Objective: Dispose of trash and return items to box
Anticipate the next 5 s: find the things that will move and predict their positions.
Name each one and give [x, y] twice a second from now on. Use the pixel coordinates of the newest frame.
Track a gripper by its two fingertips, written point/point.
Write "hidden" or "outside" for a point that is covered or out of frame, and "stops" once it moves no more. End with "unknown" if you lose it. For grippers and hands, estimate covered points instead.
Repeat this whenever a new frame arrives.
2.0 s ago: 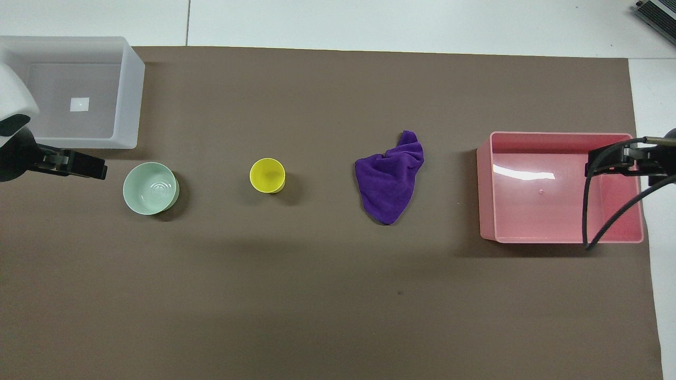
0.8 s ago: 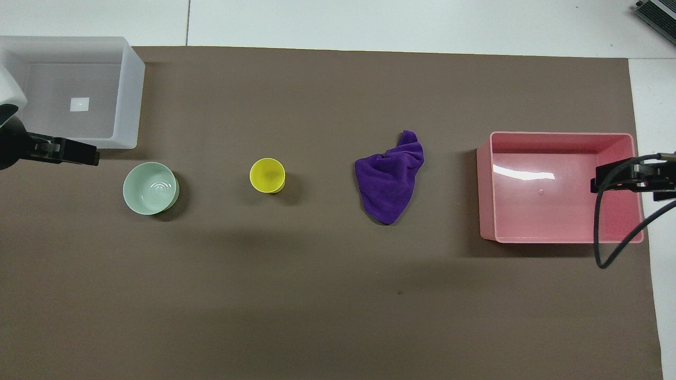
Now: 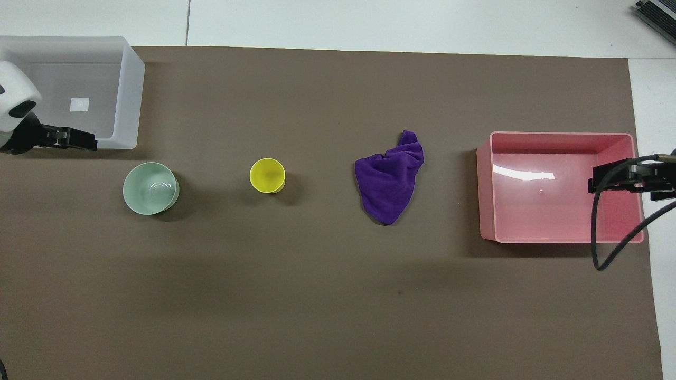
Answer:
pale green bowl: [150, 189] [150, 189] [150, 189] [161, 189] [143, 172] [121, 152] [90, 110] [70, 91] [70, 93] stops
purple cloth: [389, 178] [389, 178] [389, 178] [389, 178] [389, 178] [389, 178] [389, 178] [389, 178] [389, 178] [391, 176] [403, 175]
robot's left gripper: [95, 145]/[50, 142] [127, 171]/[88, 169] [153, 187]/[117, 187] [144, 190]/[137, 190] [120, 169]/[119, 169] [79, 128]/[78, 128] [53, 94]/[52, 94] [38, 95]/[37, 95] [51, 97]/[50, 97] [62, 90]/[35, 92] [69, 82]/[22, 79]
robot's right gripper: [653, 193]/[593, 186] [651, 193]/[592, 186] [650, 195]/[590, 188] [649, 197]/[589, 190] [644, 205]/[586, 198] [581, 181]/[529, 178] [486, 165]/[442, 161] [440, 164]/[402, 159] [415, 166]/[388, 164] [400, 165]/[398, 165] [421, 161]/[419, 160]

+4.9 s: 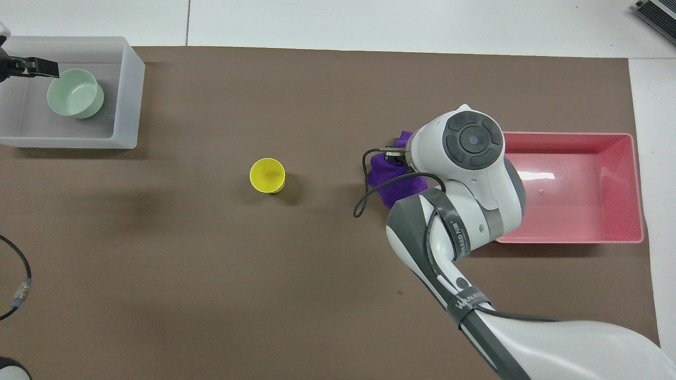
yellow cup: [267, 175] [267, 175] [267, 175] [267, 175] [269, 175] [261, 168] [186, 132] [84, 89] [66, 84] stops
purple cloth: [398, 173] [417, 180] [521, 178] [561, 194] [544, 196] [537, 197] stops
robot's left gripper: [59, 74]/[13, 73] [130, 126]/[83, 117] [229, 158]/[187, 149] [273, 173]/[235, 165] [267, 173]/[254, 171] [229, 154]/[227, 154] [136, 115]/[135, 115] [64, 86]/[62, 86] [60, 85]/[59, 85] [58, 88]/[57, 88] [69, 86]/[51, 90]
robot's right gripper: [415, 160]/[412, 160] [465, 158]/[463, 158] [565, 157]/[563, 156] [585, 175]/[583, 175] [561, 186]/[559, 186] [558, 186]/[546, 185] [586, 180]/[543, 177] [607, 182]/[558, 175] [647, 182]/[590, 172] outside/[626, 178] outside/[618, 184]

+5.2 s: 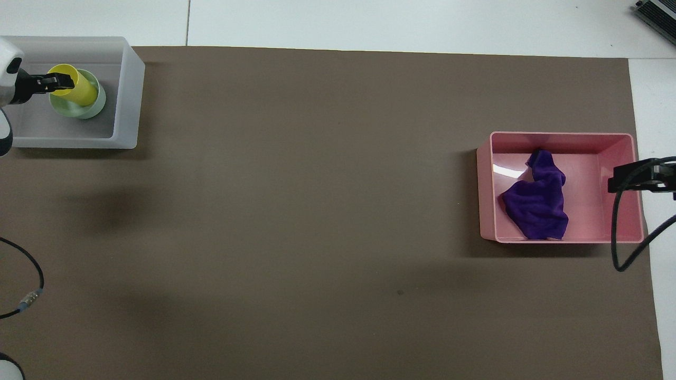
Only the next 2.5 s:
robot's left gripper: [72, 84]/[46, 88] [94, 72]/[50, 71] [114, 109]/[66, 102] [91, 142]/[38, 134] [71, 174]/[16, 166] [70, 174]/[15, 166]
robot's right gripper: outside/[614, 185] [675, 194]/[613, 187] [674, 195]/[612, 188] [662, 196]/[599, 192] stops

